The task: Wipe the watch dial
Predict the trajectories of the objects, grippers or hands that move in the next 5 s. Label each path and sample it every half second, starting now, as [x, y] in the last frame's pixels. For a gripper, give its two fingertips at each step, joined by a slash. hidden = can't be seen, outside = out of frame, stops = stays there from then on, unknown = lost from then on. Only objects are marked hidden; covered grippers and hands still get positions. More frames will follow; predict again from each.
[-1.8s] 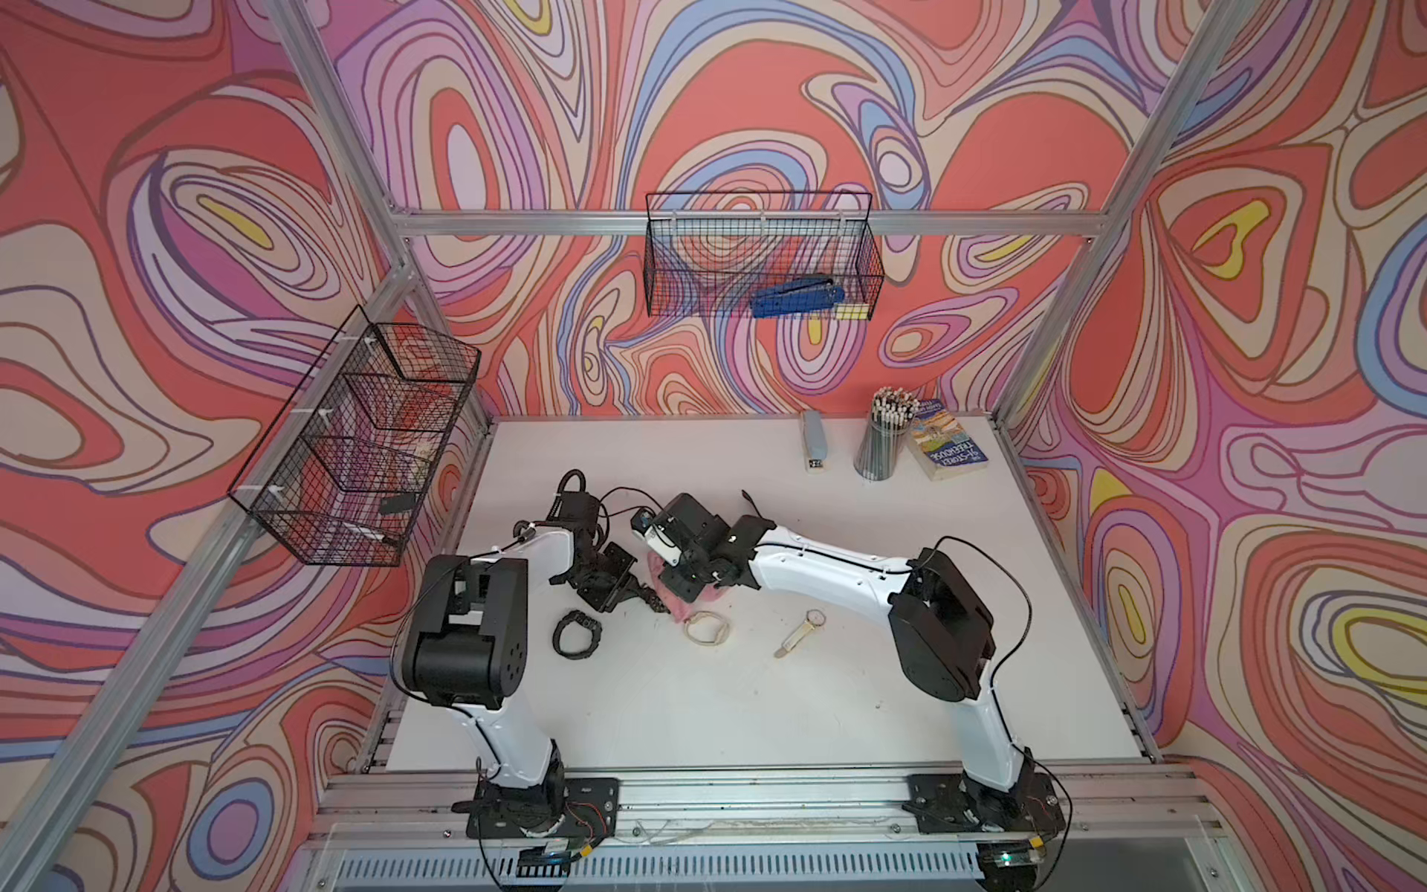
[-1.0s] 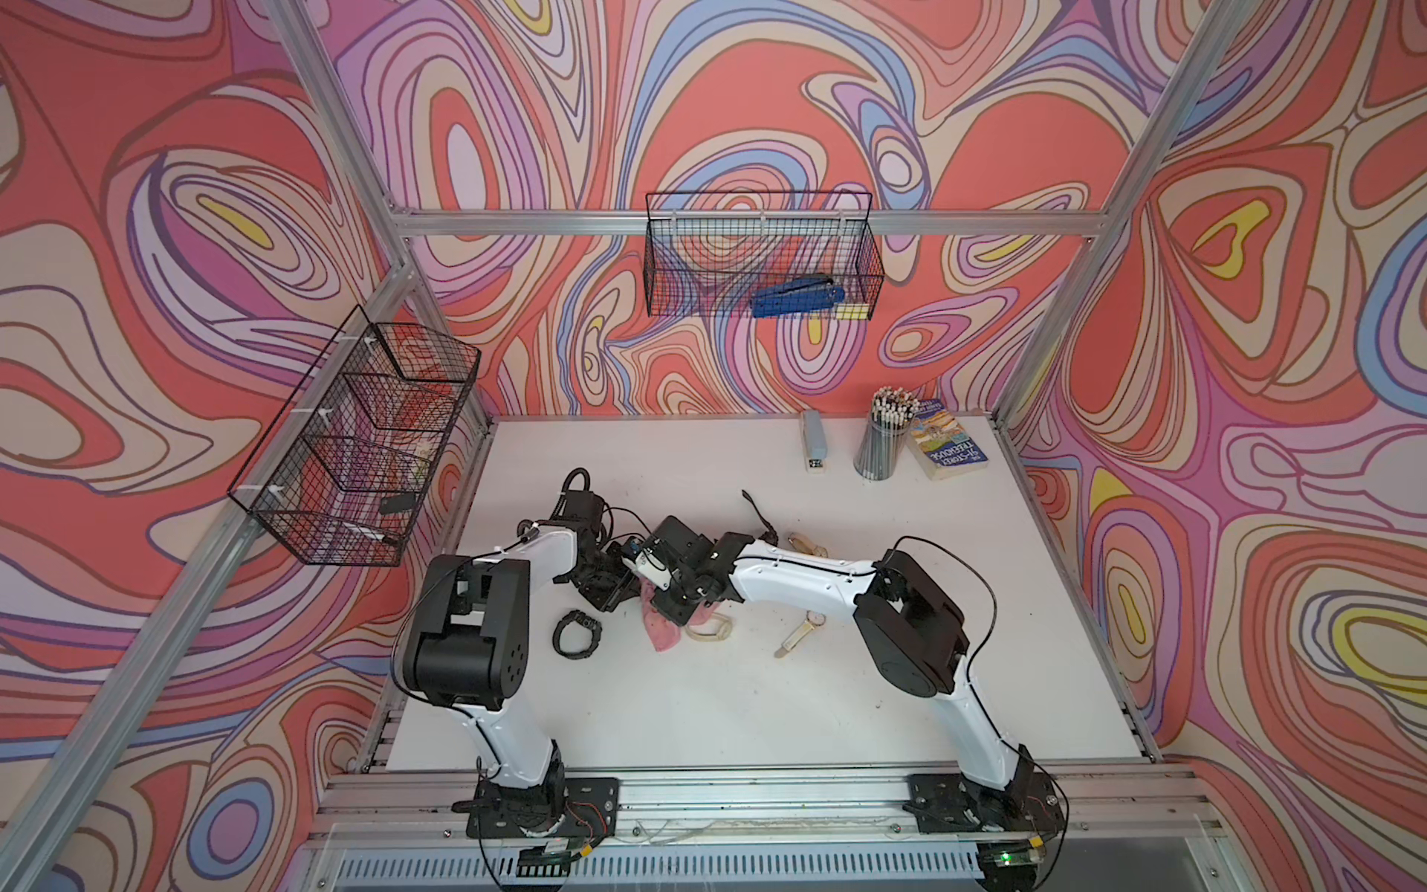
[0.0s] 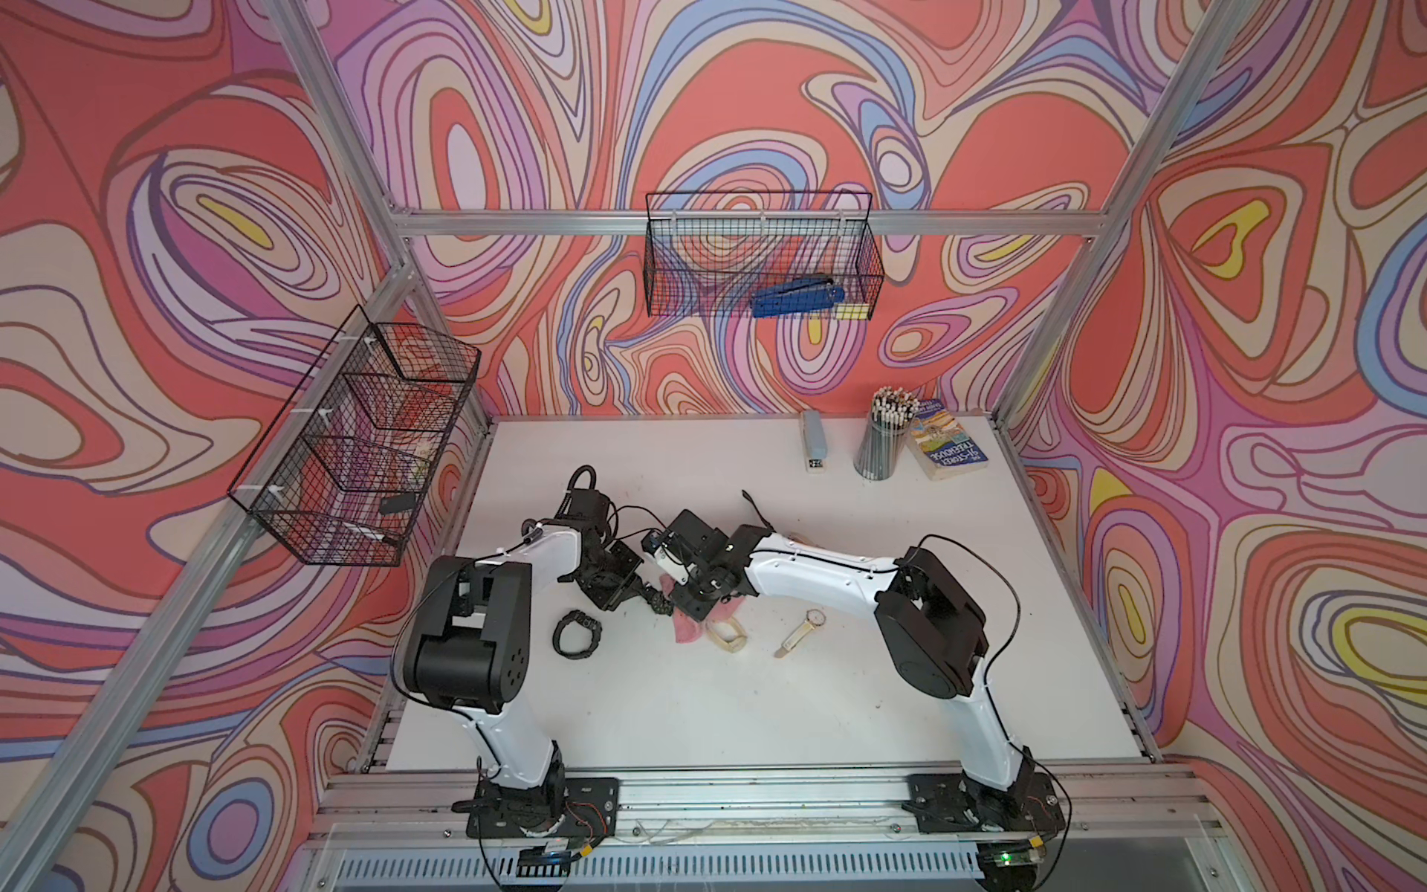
pink cloth: [696, 613] [694, 616] [694, 620] [696, 626] [701, 630] [708, 611] [718, 599] [718, 589] stops
left gripper: [635, 595]/[644, 584] [635, 594]/[644, 583] [635, 593]/[644, 582] [633, 592]/[642, 581] [633, 591]/[642, 580] [644, 587]/[652, 576] [654, 583]/[662, 572] [601, 610]/[621, 570] [554, 637]/[580, 574] [549, 649]/[567, 590] [553, 648]/[565, 600]
right gripper: [687, 611]/[696, 604] [685, 614]/[694, 607] [684, 618]/[693, 611] [682, 623]/[691, 616] [686, 626]/[695, 619] [695, 610]/[704, 603] [708, 598]/[717, 591] [711, 589]/[720, 583] stops

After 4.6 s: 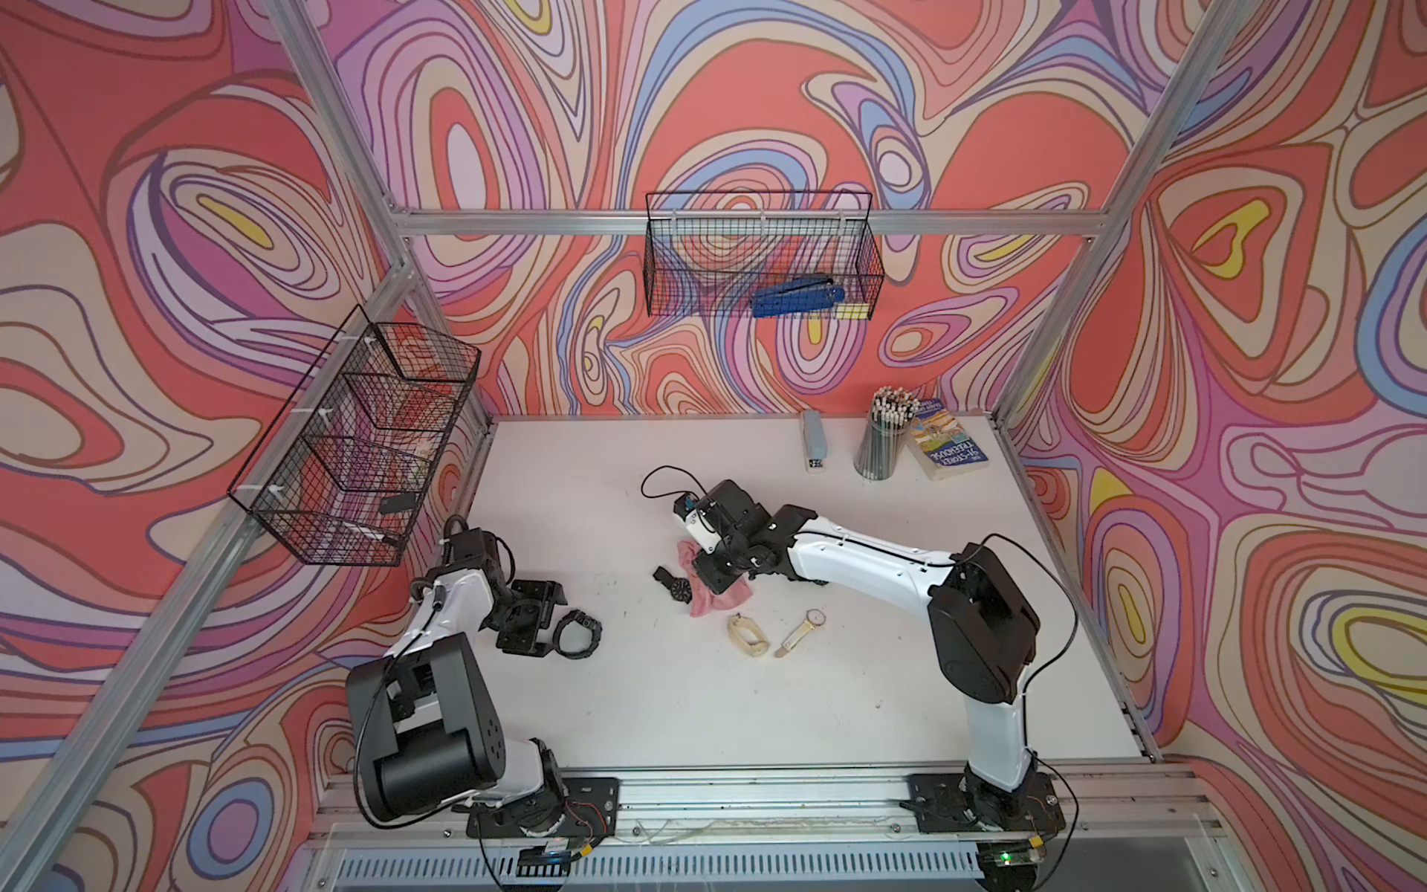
pink cloth: [711, 582] [711, 582] [711, 582] [711, 580] [705, 562] [703, 551] [693, 562] [693, 558] [698, 544] [693, 571] [713, 558]
chunky black looped watch: [575, 636] [573, 636] [572, 637] [582, 627] [640, 560] [663, 522] [663, 520] [666, 513] [667, 508] [660, 517] [678, 531]
left gripper: [549, 651]/[564, 593] [554, 647]/[565, 601] [559, 642]/[566, 609] [569, 633]/[573, 609] [631, 566]/[635, 544] [656, 533]/[658, 511] [658, 529]/[658, 507] [660, 522]/[660, 500] [662, 517]/[660, 495] [660, 529]/[658, 506] [673, 538]/[673, 517]
right gripper: [707, 584]/[716, 578] [705, 583]/[714, 577] [703, 583]/[712, 576] [705, 580]/[713, 573] [709, 560]/[716, 551] [703, 549]/[709, 540] [693, 558]/[700, 549] [693, 556]/[700, 547] [698, 540]/[705, 531] [687, 571]/[693, 562] [715, 557]/[721, 548]

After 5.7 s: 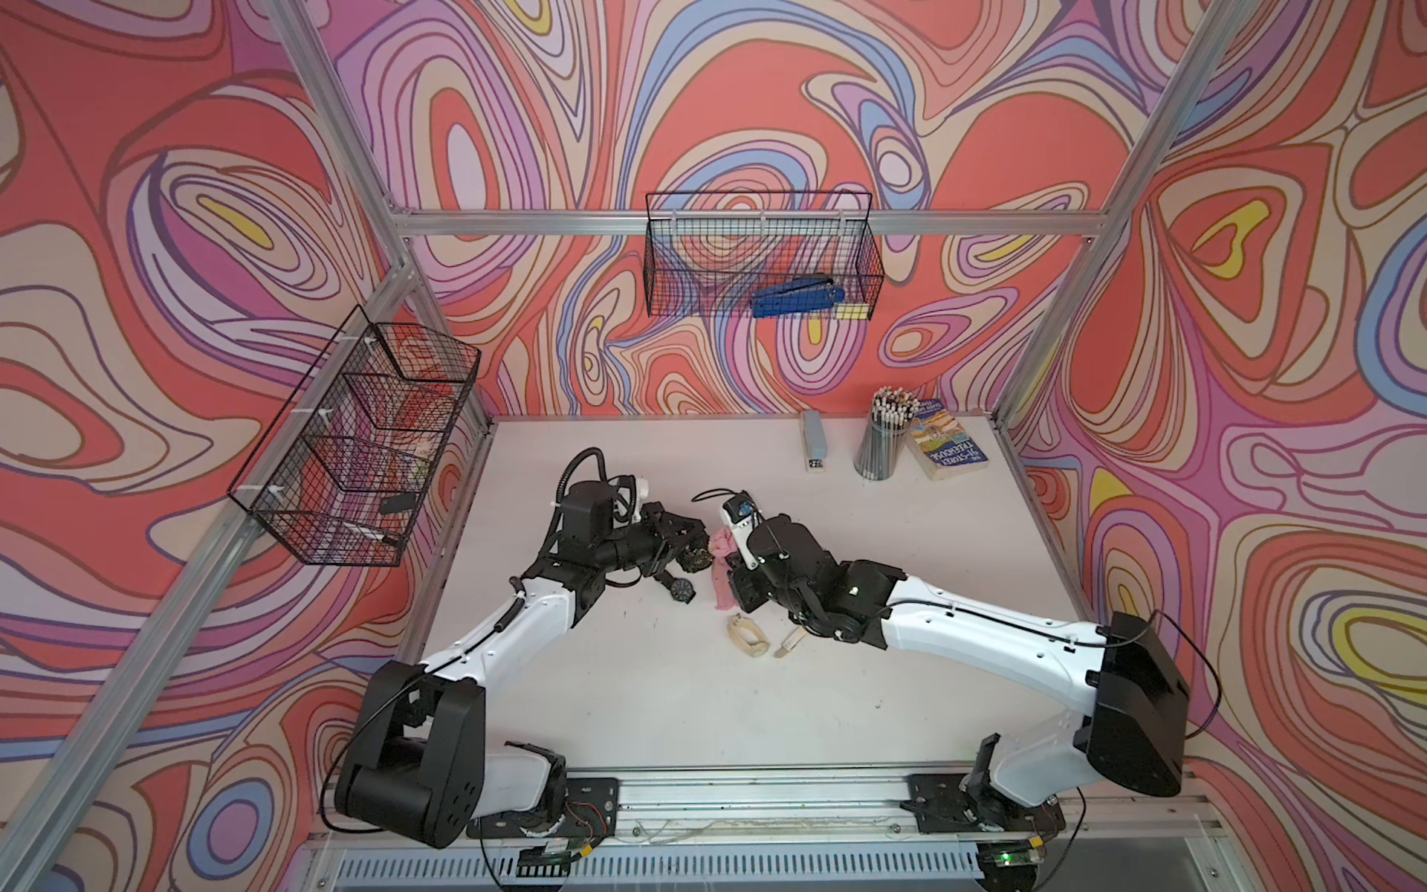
pink cloth: [725, 569] [701, 564] [716, 550] [714, 559] [699, 563] [705, 549] [699, 549] stops
chunky black looped watch: [691, 544] [675, 533] [687, 535] [685, 534] [678, 530] [680, 524] [675, 522] stops
left gripper: [682, 549]/[685, 526] [672, 540]/[674, 520] [678, 542]/[680, 520] [677, 541]/[679, 519] [673, 537]/[676, 516] [673, 533]/[676, 511] [670, 531]/[671, 508] stops
right gripper: [729, 575]/[736, 566] [703, 570]/[710, 561] [723, 555]/[730, 546] [721, 566]/[727, 557] [705, 568]/[712, 559] [709, 551]/[716, 542] [704, 552]/[710, 543] [698, 553]/[705, 544] [693, 561]/[700, 552] [687, 557]/[693, 549] [693, 549]/[700, 540]

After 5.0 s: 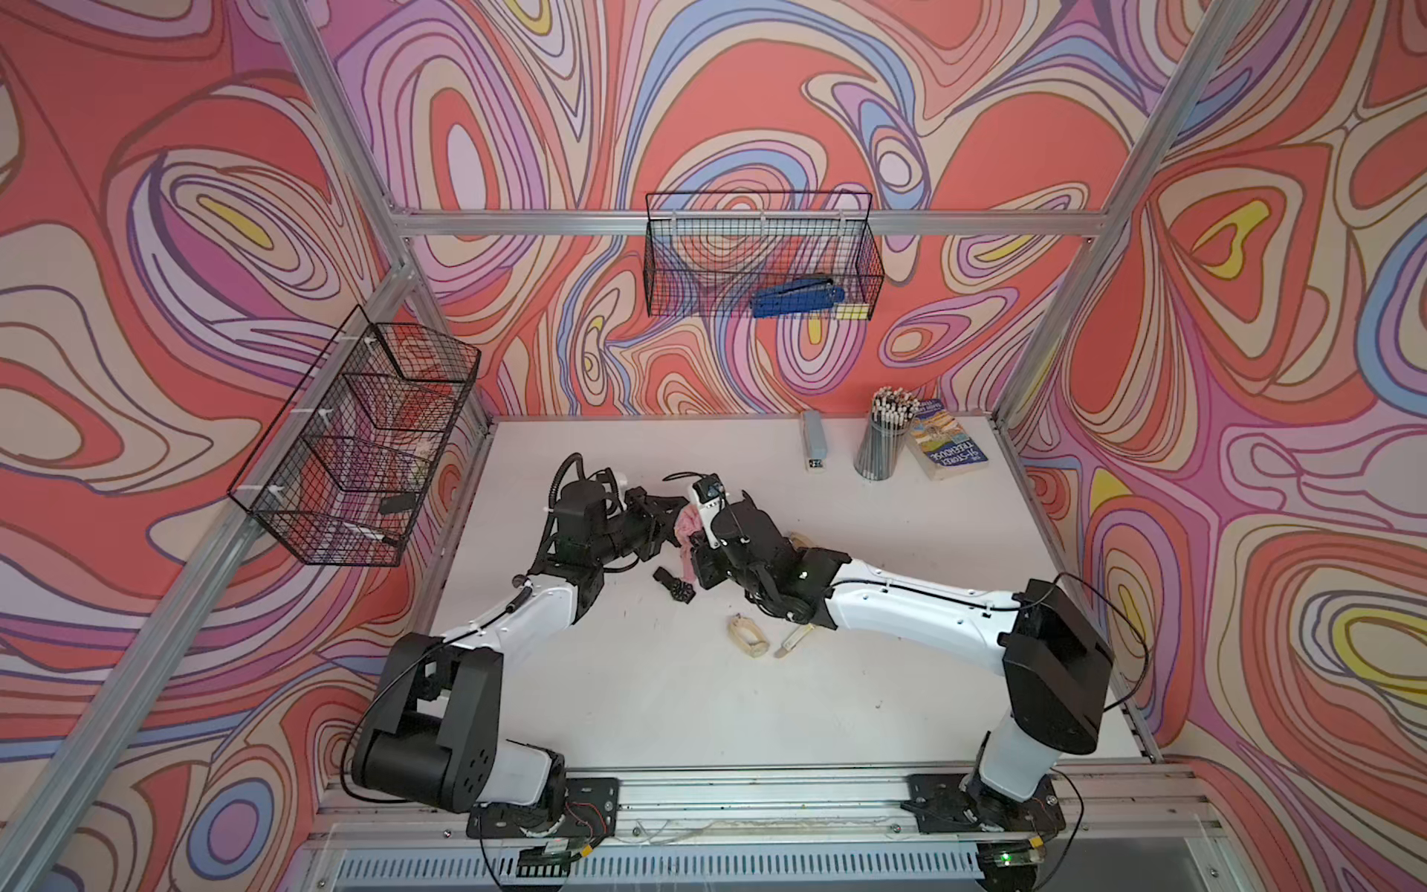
pink cloth: [691, 542] [698, 537] [738, 542] [702, 553] [749, 544] [794, 475] [905, 486] [921, 593] [896, 580] stops
chunky black looped watch: [667, 517] [671, 515] [698, 535] [680, 529] [691, 533] [647, 524] [642, 549] stops
left gripper: [662, 526]/[664, 504] [667, 524]/[669, 502] [687, 540]/[689, 520] [676, 535]/[678, 515] [680, 537]/[685, 517] [635, 531]/[642, 511] [629, 551]/[640, 535] [624, 557]/[656, 526] [595, 557]/[638, 500] [600, 578]/[593, 539] [606, 590]/[602, 549]
right gripper: [693, 549]/[700, 540] [698, 544]/[705, 535] [742, 557]/[749, 549] [711, 564]/[718, 555] [751, 555]/[758, 546] [798, 486]/[807, 479] [899, 500]/[907, 495] [910, 584]/[921, 582] [883, 546]/[928, 560] [903, 536]/[942, 546] [898, 545]/[933, 557]

